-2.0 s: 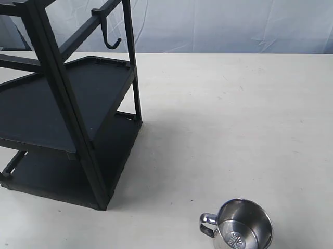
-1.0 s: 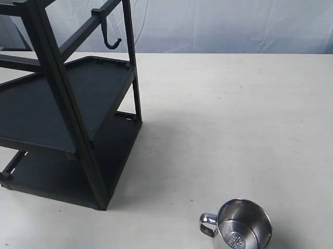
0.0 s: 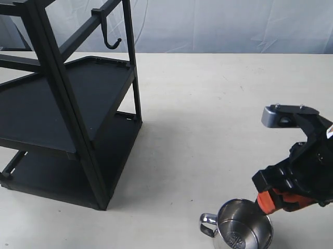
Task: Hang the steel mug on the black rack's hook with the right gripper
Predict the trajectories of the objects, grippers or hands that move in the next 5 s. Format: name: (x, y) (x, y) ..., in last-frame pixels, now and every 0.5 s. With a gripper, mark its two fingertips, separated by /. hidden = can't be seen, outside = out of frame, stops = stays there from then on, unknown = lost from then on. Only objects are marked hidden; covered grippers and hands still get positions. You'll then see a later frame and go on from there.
steel mug: (241, 228) (241, 228) (226, 164) (207, 84) (182, 59) (166, 51) (151, 58) (144, 65) (141, 71) (137, 76) (131, 78)
robot's right gripper: (260, 208)/(289, 204) (247, 227)/(275, 224) (256, 222)/(258, 222) (233, 95)/(234, 96) (206, 51)/(207, 51) (185, 53)/(187, 54) (167, 59)/(169, 60) (159, 68)/(161, 68) (165, 75)/(166, 75) (160, 80)/(162, 80) (141, 83)/(159, 82)

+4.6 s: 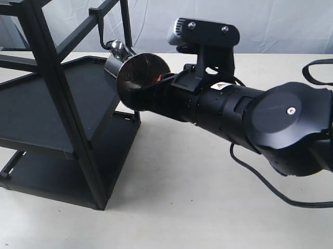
steel mug: (137, 77) (130, 78) (123, 80) (118, 80) stops
robot's right gripper: (153, 86)/(160, 85) (141, 74)/(160, 74) (222, 41)/(222, 41) (306, 44)/(306, 44) outside outside outside outside outside outside outside

